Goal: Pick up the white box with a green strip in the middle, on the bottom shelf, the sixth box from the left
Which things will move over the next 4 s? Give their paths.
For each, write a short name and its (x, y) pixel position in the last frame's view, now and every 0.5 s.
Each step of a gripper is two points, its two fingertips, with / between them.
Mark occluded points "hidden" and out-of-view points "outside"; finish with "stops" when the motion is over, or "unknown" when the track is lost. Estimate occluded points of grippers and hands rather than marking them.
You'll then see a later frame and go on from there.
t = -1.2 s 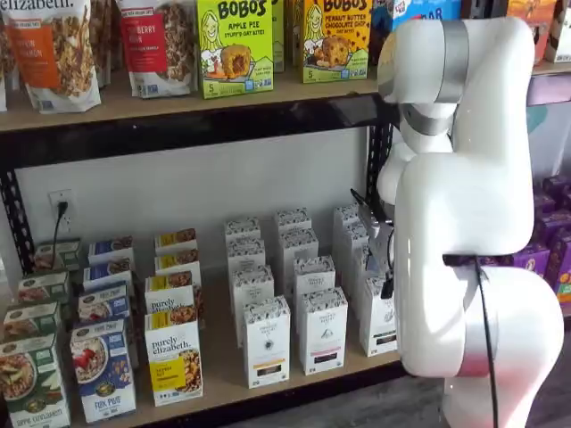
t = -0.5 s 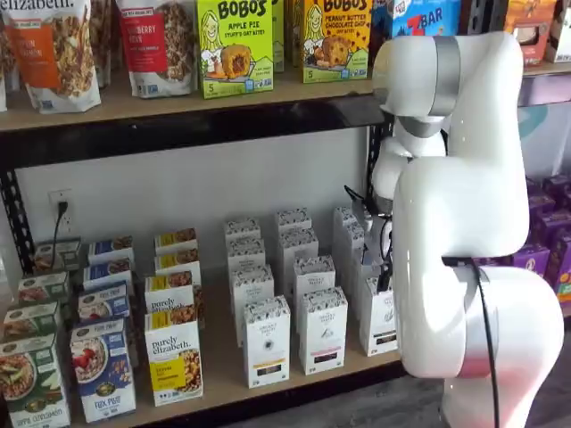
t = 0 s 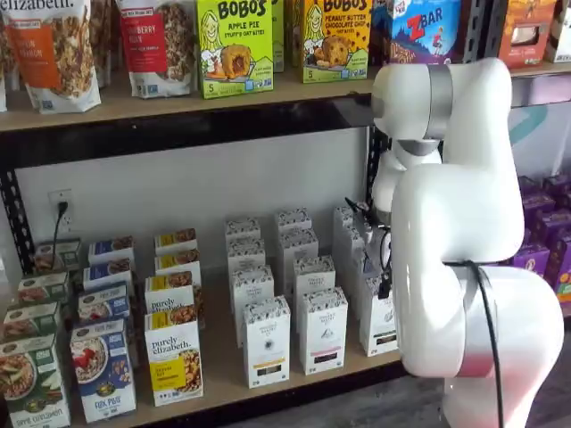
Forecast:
robot gripper: (383, 298)/(422, 290) (384, 306)/(420, 298) (385, 311)/(418, 303) (387, 310)/(415, 304) (388, 310)/(413, 304) (389, 311)/(414, 305) (390, 312)/(415, 306) (392, 309)/(417, 303) (393, 302)/(419, 296)

